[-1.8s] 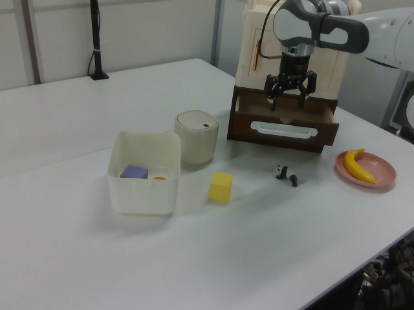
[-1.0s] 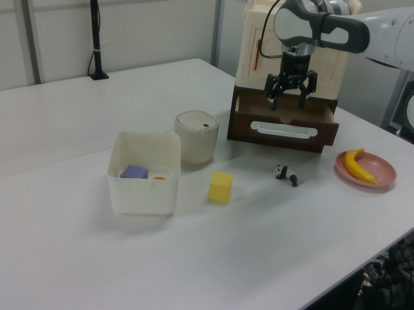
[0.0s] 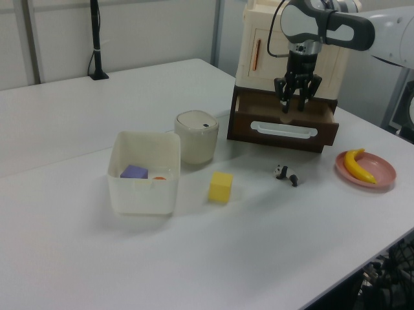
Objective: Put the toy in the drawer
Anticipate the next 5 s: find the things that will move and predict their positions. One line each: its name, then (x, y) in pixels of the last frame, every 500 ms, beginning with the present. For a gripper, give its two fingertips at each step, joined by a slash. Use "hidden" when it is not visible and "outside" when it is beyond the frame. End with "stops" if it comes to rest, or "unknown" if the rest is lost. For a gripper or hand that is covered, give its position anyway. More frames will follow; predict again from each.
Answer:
gripper: (300, 111)/(286, 113) (313, 125)/(305, 130) (309, 133)/(303, 140) (300, 148)/(295, 157) (298, 149)/(292, 160) (294, 148)/(288, 158) (296, 139)/(291, 149) (294, 145)/(289, 156) (295, 142)/(291, 153) (299, 139)/(294, 150) (305, 136)/(297, 151)

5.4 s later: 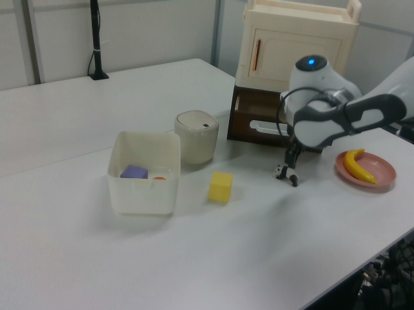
black and white panda toy: (287, 175) (287, 175) (290, 174) (287, 169) (287, 169) (287, 169) (287, 169) (287, 169) (287, 169) (285, 168) (278, 160)
gripper: (300, 151)/(292, 166) (291, 168)/(281, 182) (294, 168)/(284, 182) (290, 159)/(279, 173) (294, 145)/(284, 161) (298, 152)/(283, 166) (291, 154)/(268, 163) (299, 153)/(277, 163) (304, 163)/(282, 173) (297, 172)/(283, 179) (288, 168)/(284, 170)

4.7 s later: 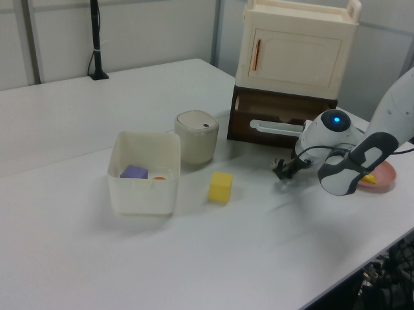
black and white panda toy: (283, 168) (276, 156) (265, 132) (271, 100) (289, 92) (291, 105) (288, 113) (288, 113) (288, 113) hidden hidden
gripper: (293, 171)/(285, 176) (281, 164)/(280, 164) (256, 153)/(256, 153) (263, 109)/(263, 109) (289, 103)/(289, 103) (294, 110)/(284, 110) (297, 104)/(273, 103) (282, 99)/(257, 97) (274, 101)/(248, 99) (270, 102)/(243, 99) (268, 110)/(240, 104)

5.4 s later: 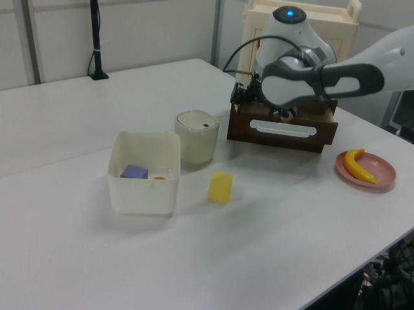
gripper: (269, 116)/(240, 111) (282, 114)/(254, 118) (301, 108)/(278, 116) (305, 106)/(280, 111) (304, 106)/(278, 111) (304, 106)/(278, 110) (304, 104)/(278, 108) (306, 104)/(279, 107) (306, 105)/(279, 109) stops

